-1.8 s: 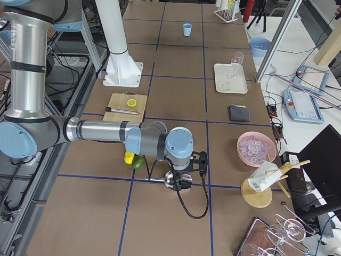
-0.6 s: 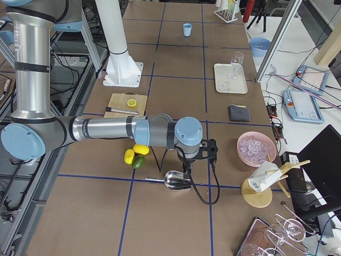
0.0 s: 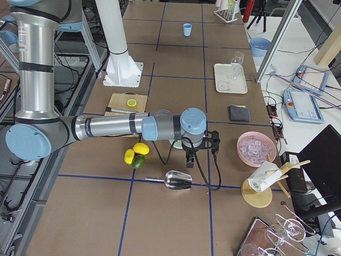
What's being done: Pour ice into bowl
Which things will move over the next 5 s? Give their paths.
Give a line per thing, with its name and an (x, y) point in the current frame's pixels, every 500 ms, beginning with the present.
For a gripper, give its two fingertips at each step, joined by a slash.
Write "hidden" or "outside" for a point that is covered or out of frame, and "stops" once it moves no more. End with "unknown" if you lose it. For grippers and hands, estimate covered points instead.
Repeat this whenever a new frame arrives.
light green bowl: (180, 139) (180, 139) (180, 139) (181, 139) (184, 127) (187, 115) (188, 101) (188, 83) (188, 65) (189, 60) (190, 57)
robot's left gripper: outside outside outside outside outside outside/(191, 3) (187, 6)/(185, 11) (180, 19)/(180, 24) (179, 22)/(178, 27) (181, 23)/(180, 29) (182, 26)/(182, 32)
robot's right gripper: (192, 141)/(190, 159) (188, 139)/(186, 154) (184, 140)/(182, 154) (181, 139)/(179, 153) (180, 145)/(180, 147) (181, 135)/(181, 136) (187, 105)/(187, 106) (187, 82)/(187, 82) (184, 69)/(183, 69) (186, 63)/(186, 64) (185, 60)/(185, 60)

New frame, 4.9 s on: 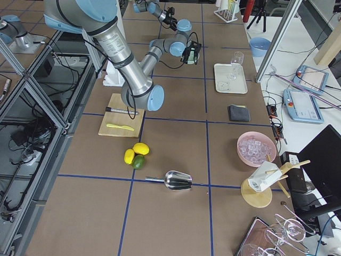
light green bowl: (190, 57) (188, 55) (187, 55) (186, 55) (185, 55) (183, 56) (182, 56) (182, 56) (182, 56) hidden hidden
light blue cup: (187, 30) (187, 30) (189, 29) (191, 29) (192, 28) (197, 21) (197, 19) (194, 20) (191, 22) (186, 26) (183, 28)
robot's left gripper: (182, 26)/(182, 32) (184, 24)/(184, 31) (190, 24)/(190, 31) (193, 24)/(194, 30) (198, 23)/(198, 28) (203, 15)/(203, 20) (205, 12)/(205, 17) (203, 15)/(202, 20) (195, 19)/(194, 25) (189, 21)/(188, 29) (188, 25)/(187, 34)
robot's right gripper: (185, 61)/(185, 61) (183, 60)/(183, 60) (182, 60)/(182, 61) (181, 60)/(181, 61) (180, 60)/(180, 61) (178, 61)/(178, 61) (184, 54)/(181, 60) (191, 54)/(186, 64) (189, 62)/(186, 73) (189, 65)/(186, 76) (189, 66)/(185, 77)

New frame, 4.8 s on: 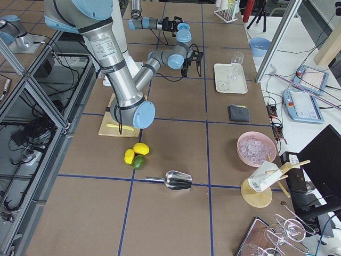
light blue cup: (183, 28) (183, 29) (183, 29) (183, 29) (183, 29) (182, 29) (182, 29) (180, 33) (178, 36) (178, 37) (180, 33)
robot's left gripper: (188, 24)/(187, 32) (188, 28)/(187, 36) (187, 31)/(187, 37) (187, 30)/(187, 34) (187, 30)/(186, 34) (187, 29)/(186, 33) (186, 31)/(186, 36) (185, 32)/(184, 39) (185, 35)/(182, 42) (184, 37)/(180, 45) (185, 33)/(182, 41)

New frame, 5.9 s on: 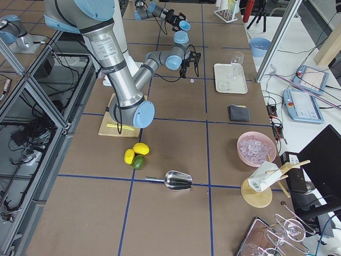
robot's left gripper: (190, 23)/(187, 30) (189, 21)/(186, 27) (187, 23)/(185, 28) (190, 19)/(190, 23) (193, 19)/(194, 23) (192, 22)/(193, 25) (191, 23)/(191, 27) (190, 21)/(191, 27) (190, 20)/(191, 26) (190, 19)/(191, 25) (190, 17)/(190, 23)

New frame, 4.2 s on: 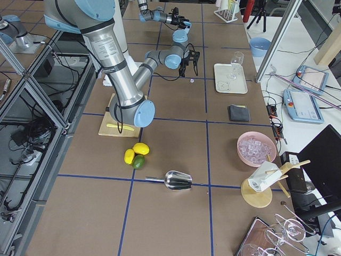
light green bowl: hidden hidden (182, 56) (182, 56) (182, 57) (182, 57) (182, 55) (182, 53) (187, 63) (191, 74) (188, 100)
robot's left gripper: (190, 20)/(191, 26) (190, 18)/(191, 24) (191, 15)/(191, 22) (198, 7)/(197, 15) outside/(204, 10) outside/(208, 6) outside/(213, 2) outside/(211, 1) outside outside outside
robot's right gripper: (187, 66)/(183, 76) (187, 65)/(183, 75) (186, 60)/(183, 70) (186, 56)/(182, 65) (184, 57)/(181, 66) (181, 58)/(178, 66) (180, 62)/(179, 65) (181, 58)/(181, 59) (183, 61)/(183, 62) (190, 77)/(190, 78) (190, 116)/(190, 117)

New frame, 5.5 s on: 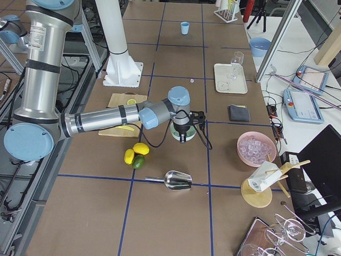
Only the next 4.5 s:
light green bowl: (183, 131) (182, 133) (180, 135) (179, 137) stops
robot's right gripper: (184, 140)/(184, 140) (185, 145)/(185, 146) (180, 144)/(180, 145) (179, 144)/(179, 148) (178, 141)/(178, 155) (177, 153)/(180, 170) (176, 162)/(178, 182) (180, 167)/(181, 187) (183, 166)/(184, 186) (182, 166)/(183, 186)

